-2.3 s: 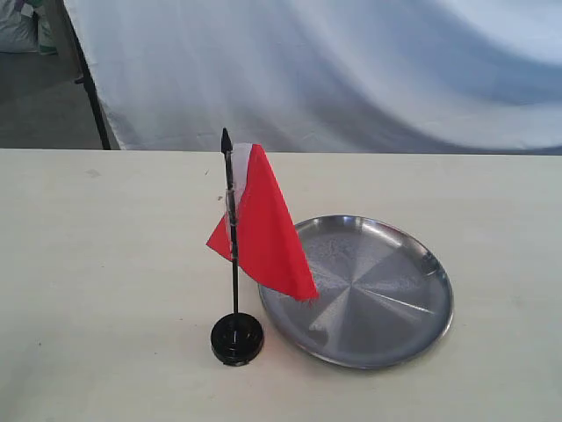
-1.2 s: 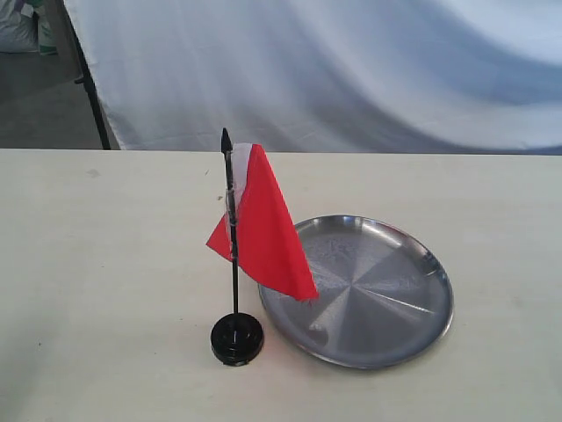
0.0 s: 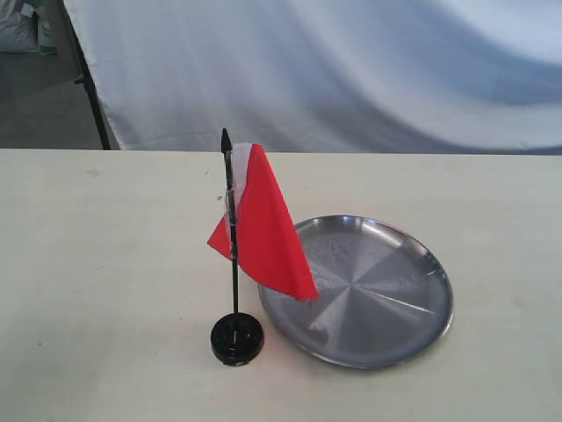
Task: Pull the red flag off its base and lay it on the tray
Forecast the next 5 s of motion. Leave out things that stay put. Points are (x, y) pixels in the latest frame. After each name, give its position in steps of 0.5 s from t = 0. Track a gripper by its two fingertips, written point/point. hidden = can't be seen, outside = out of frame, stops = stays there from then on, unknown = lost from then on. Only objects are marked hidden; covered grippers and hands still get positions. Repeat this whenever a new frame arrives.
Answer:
red flag on black pole: (259, 232) (259, 232) (259, 232) (259, 232) (259, 232) (259, 232) (259, 232) (262, 231) (262, 223) (260, 213) (258, 203)
robot's left gripper: outside (100, 227)/(100, 227) (151, 319)/(151, 319) (157, 317)/(159, 322) (185, 297)/(203, 349) (211, 294)/(233, 330) (235, 291)/(257, 320) (243, 278)/(264, 305) (254, 291)/(255, 292) (252, 293)/(253, 294) (266, 286)/(267, 287)

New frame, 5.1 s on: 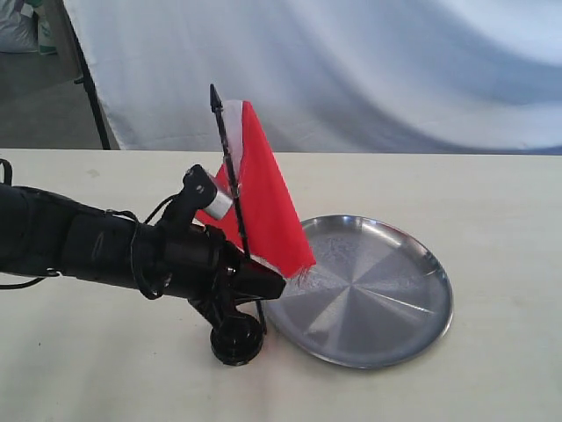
red flag on black pole: (257, 200) (306, 200) (354, 199) (371, 222) (376, 239) stops
robot's left gripper: (281, 287)/(282, 288) (359, 280)/(360, 281) (380, 271)/(381, 272) (370, 284)/(398, 293) (396, 294)/(423, 297) (370, 160)/(370, 160) (333, 56)/(333, 56) (90, 57)/(90, 57) (20, 178)/(20, 178) (20, 180)/(20, 180) (18, 217)/(18, 217)

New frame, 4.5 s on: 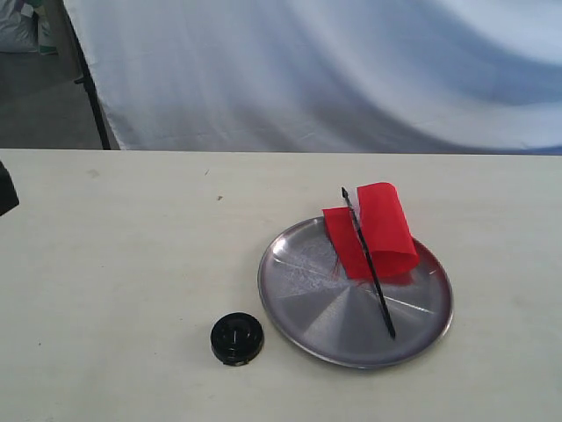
robot's left gripper: (20, 180)/(20, 180) (18, 217)/(18, 217) outside outside outside outside outside outside outside stops

